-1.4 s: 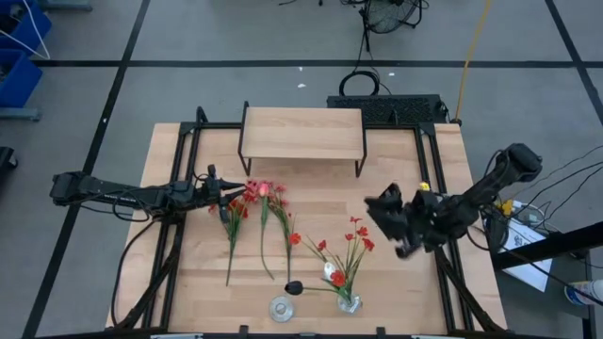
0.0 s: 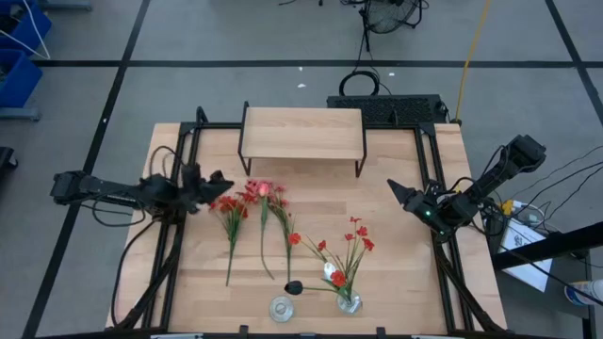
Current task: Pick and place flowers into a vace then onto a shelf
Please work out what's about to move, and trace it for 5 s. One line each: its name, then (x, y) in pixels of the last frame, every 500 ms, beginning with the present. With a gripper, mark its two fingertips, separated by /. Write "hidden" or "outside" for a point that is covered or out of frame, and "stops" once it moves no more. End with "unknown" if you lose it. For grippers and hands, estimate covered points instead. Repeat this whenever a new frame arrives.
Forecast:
dense red flower bunch: (231, 222) (231, 222) (231, 222) (231, 222) (231, 222) (231, 222) (231, 222) (231, 222) (239, 220) (248, 216) (255, 210)
robot's left gripper: (234, 183)/(231, 185) (226, 173)/(222, 174) (243, 173)/(243, 173) (243, 199)/(247, 199) (235, 234)/(241, 233) (228, 242)/(244, 242) (227, 243)/(243, 245) (226, 246)/(241, 246) (236, 245)/(238, 245) (241, 243)/(241, 243) (250, 241)/(251, 242)

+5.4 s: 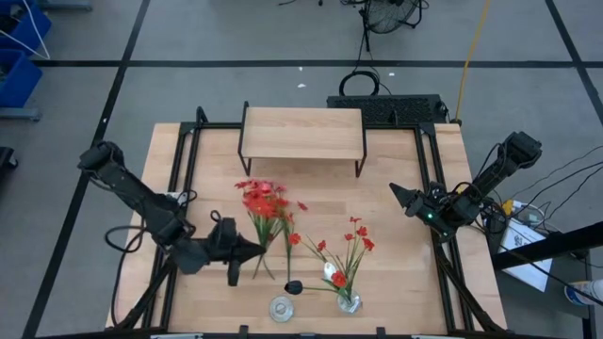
dense red flower bunch: (267, 216) (264, 226) (269, 247) (273, 266) (274, 276) (275, 279) (278, 276) (280, 268) (280, 258) (281, 252) (282, 247)
robot's left gripper: (267, 249)/(267, 249) (270, 255)/(270, 256) (282, 268)/(282, 268) (280, 288)/(280, 289) (285, 298)/(285, 299) (287, 299)/(287, 299) (287, 296)/(287, 298) (286, 294)/(286, 296) (284, 291)/(283, 300) (283, 294)/(281, 304) (281, 288)/(279, 298)

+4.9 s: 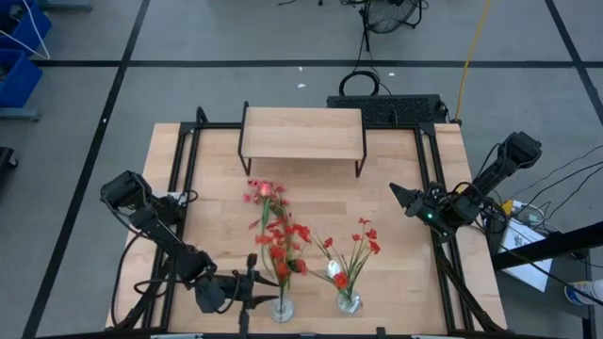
dense red flower bunch: (282, 247) (284, 248) (286, 248) (288, 252) (290, 257) (292, 262) (293, 257) stops
clear glass vase: (281, 309) (281, 308) (282, 307) (282, 303) (282, 297) (282, 291) stops
robot's left gripper: (281, 288)/(279, 298) (279, 290)/(278, 300) (283, 286)/(283, 295) (289, 283)/(288, 291) (288, 286)/(288, 287) (285, 288)/(285, 289) (284, 283)/(284, 289) (282, 273)/(282, 278) (261, 237)/(263, 240) (276, 219)/(277, 219) (264, 217)/(266, 217)

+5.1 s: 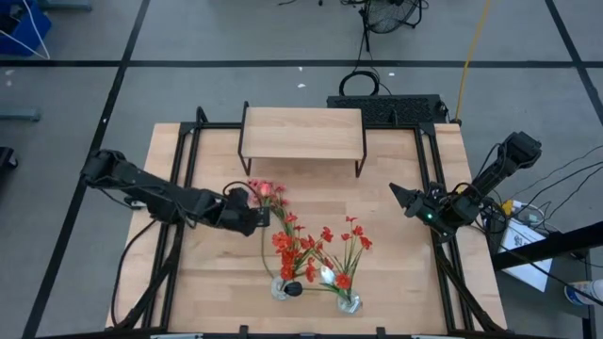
robot's left gripper: (259, 218)/(261, 218) (256, 215)/(256, 215) (269, 213)/(271, 212) (271, 207)/(273, 206) (283, 208)/(283, 207) (262, 219)/(264, 218) (259, 218)/(261, 217) (261, 230)/(266, 228) (256, 226)/(267, 222) (259, 224)/(266, 222) (258, 223)/(259, 223)

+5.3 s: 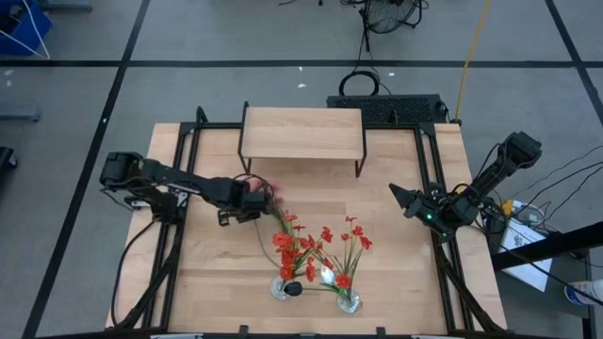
pink tulip: (256, 215) (246, 211) (236, 208) (236, 210) (250, 213) (264, 218) stops
robot's left gripper: (253, 216)/(254, 216) (239, 210)/(239, 210) (232, 204)/(232, 204) (232, 209)/(233, 209) (241, 200)/(246, 203) (245, 198)/(250, 201) (245, 209)/(251, 211) (243, 216)/(253, 221) (246, 221)/(263, 232) (249, 218)/(266, 229) (257, 221)/(264, 226)

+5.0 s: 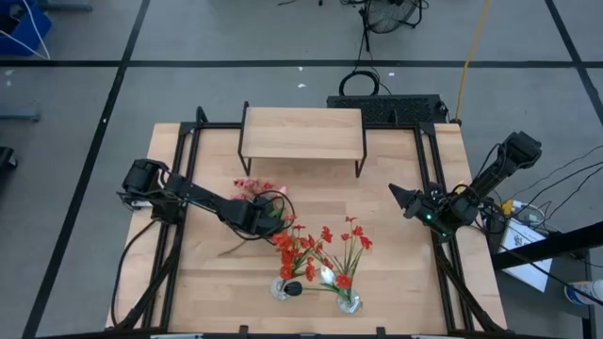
pink tulip: (264, 218) (260, 216) (253, 209) (246, 203) (243, 209) (252, 225) (256, 237) (267, 242) (269, 240) (269, 236) (269, 232)
robot's left gripper: (257, 221)/(264, 226) (259, 223)/(260, 224) (259, 212)/(260, 212) (251, 212)/(251, 212) (250, 226)/(251, 227) (261, 236)/(263, 239) (270, 252)/(272, 254) (281, 256)/(282, 258) (288, 250)/(289, 252) (293, 248)/(295, 250) (281, 239)/(283, 241)

